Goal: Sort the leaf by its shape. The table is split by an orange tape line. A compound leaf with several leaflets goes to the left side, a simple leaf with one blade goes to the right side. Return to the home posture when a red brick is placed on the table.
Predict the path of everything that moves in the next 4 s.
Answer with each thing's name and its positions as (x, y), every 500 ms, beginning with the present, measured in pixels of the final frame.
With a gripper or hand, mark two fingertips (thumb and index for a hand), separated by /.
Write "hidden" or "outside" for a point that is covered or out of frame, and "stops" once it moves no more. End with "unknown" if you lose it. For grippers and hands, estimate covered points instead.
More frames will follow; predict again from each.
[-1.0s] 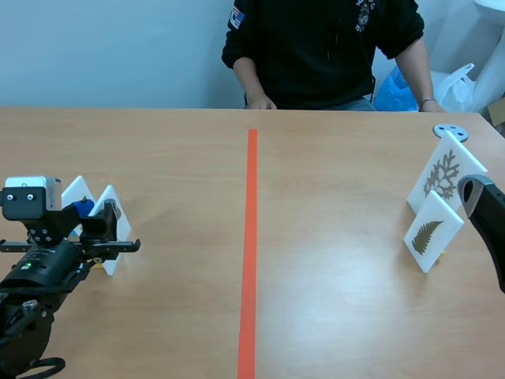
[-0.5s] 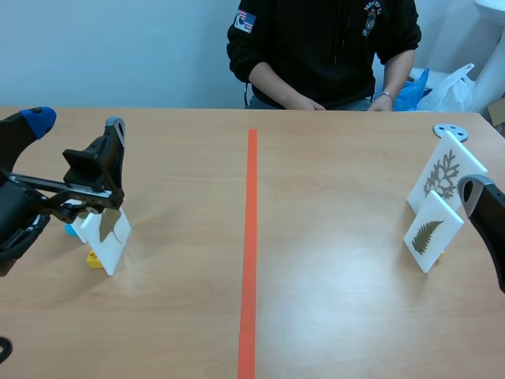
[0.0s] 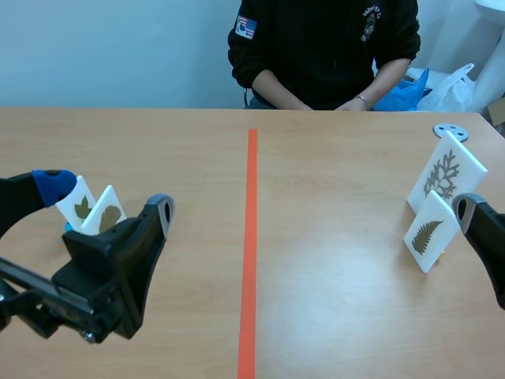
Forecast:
red and green toy brick flower: hidden (317, 83) (271, 176) (244, 231) stops
hand on the left: (317, 114)/(314, 123) (309, 73)/(321, 95) (256, 171)/(251, 190) (216, 230)/(211, 247) (235, 185)/(220, 201) (274, 112)/(252, 122) (267, 108)/(260, 118) stops
robot's left gripper: (77, 183)/(162, 198) (67, 205)/(153, 220) (72, 215)/(157, 234) (72, 216)/(157, 235) (75, 223)/(159, 247) stops
robot's right gripper: (467, 197)/outside (474, 213)/outside stops

